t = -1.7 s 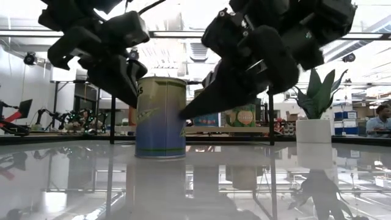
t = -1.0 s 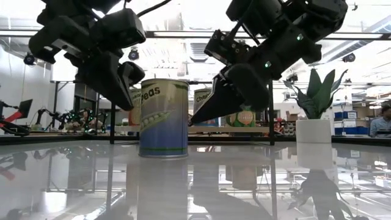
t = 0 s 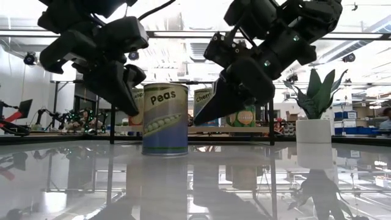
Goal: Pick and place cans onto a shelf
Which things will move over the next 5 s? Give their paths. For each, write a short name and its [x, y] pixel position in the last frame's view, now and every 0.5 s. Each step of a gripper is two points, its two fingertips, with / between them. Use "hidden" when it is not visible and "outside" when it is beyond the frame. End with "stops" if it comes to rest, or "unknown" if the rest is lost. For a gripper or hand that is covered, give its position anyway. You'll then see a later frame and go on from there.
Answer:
peas can: [166, 119] [166, 119] [166, 119] [166, 119] [165, 119] [163, 119] [162, 120] [162, 120] [167, 110] [176, 92] [178, 92]
robot's left gripper: [136, 113]/[136, 113] [125, 98]/[125, 98] [152, 51]/[150, 50] [168, 71]/[154, 57] [177, 88]/[164, 80] [177, 88]/[164, 80] [172, 88]/[157, 82] [171, 92]/[157, 89] [171, 96]/[159, 93] [178, 79]/[172, 77] [180, 74]/[180, 77]
robot's right gripper: [194, 123]/[194, 123] [214, 125]/[214, 125] [216, 115]/[216, 115] [217, 116]/[217, 115] [219, 118]/[219, 118] stops

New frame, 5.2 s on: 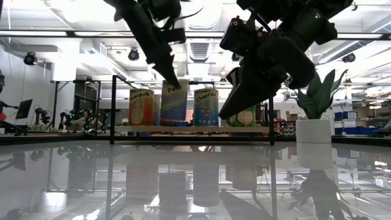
robot's left gripper: [177, 83]/[178, 85] [175, 86]/[177, 89] [176, 89]/[178, 91] [176, 90]/[178, 93] [175, 89]/[177, 92] [177, 78]/[176, 80] [182, 70]/[181, 73] [179, 80]/[179, 80] [174, 27]/[174, 27] [166, 21]/[166, 21] [166, 22]/[166, 22]
robot's right gripper: [222, 117]/[221, 117] [219, 115]/[219, 115] [220, 116]/[220, 116] [220, 116]/[220, 116] [220, 116]/[220, 116] [220, 116]/[220, 116] [221, 117]/[221, 117] [221, 117]/[221, 117] [226, 76]/[226, 77] [237, 15]/[237, 16] outside

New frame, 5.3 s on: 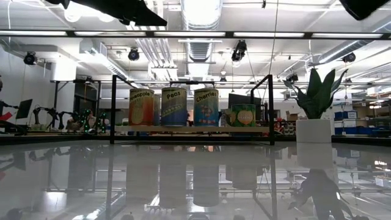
small red and white can: hidden hidden hidden hidden hidden hidden hidden [216, 50] [220, 64] [226, 87] [232, 107]
robot's left gripper: [166, 23]/[166, 23] [165, 25]/[165, 25] [165, 26]/[165, 26] [165, 27]/[165, 27] [165, 28]/[165, 28] [165, 27]/[165, 27] [164, 11]/[164, 11] [158, 15]/[158, 15] [160, 18]/[160, 18] [163, 30]/[163, 30] [162, 31]/[162, 31]
robot's right gripper: outside outside outside outside outside outside [253, 44]/[270, 64] [210, 27]/[219, 39] [221, 72]/[229, 71] [230, 104]/[234, 104] [228, 105]/[232, 106]

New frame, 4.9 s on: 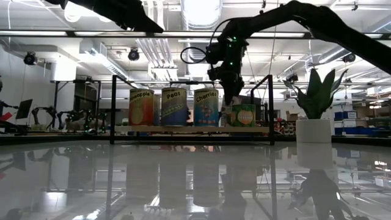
small red and white can: [232, 105] [233, 112] [231, 117] stops
robot's right gripper: [228, 105]/[231, 106] [231, 108]/[235, 109] [231, 114]/[235, 114] [232, 108]/[235, 109] [233, 108]/[234, 109] [233, 114]/[233, 114] [236, 114]/[236, 114] [238, 115]/[238, 115] [231, 94]/[231, 94] [220, 72]/[220, 72] [225, 75]/[225, 75]

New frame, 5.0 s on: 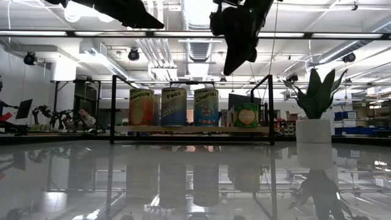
robot's left gripper: [163, 26]/[163, 26] [163, 26]/[163, 26] [163, 25]/[163, 25] [163, 25]/[163, 25] [163, 26]/[163, 26] [163, 26]/[163, 26] [163, 26]/[163, 26] [163, 26]/[163, 26] [159, 29]/[159, 29] [96, 2]/[96, 2] [76, 11]/[76, 11]
robot's right gripper: [225, 75]/[225, 75] [225, 76]/[225, 76] [218, 68]/[218, 68] [218, 75]/[218, 75] [235, 89]/[235, 89] [243, 107]/[243, 107] [248, 110]/[248, 110] [248, 109]/[248, 109] [223, 76]/[223, 76] [235, 35]/[235, 35] [260, 27]/[260, 27]

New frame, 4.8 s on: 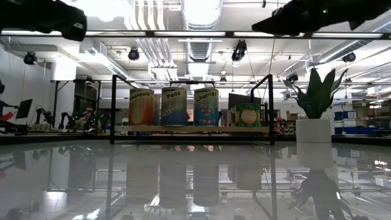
robot's left gripper: [86, 14]/[86, 14] [79, 23]/[79, 23] [87, 43]/[87, 43] stops
robot's right gripper: [250, 27]/[250, 27] [274, 35]/[274, 36] [295, 56]/[295, 56] [297, 53]/[297, 53] [297, 54]/[297, 54] [308, 62]/[308, 62] [307, 64]/[307, 64] [307, 64]/[307, 64] [306, 68]/[306, 68] stops

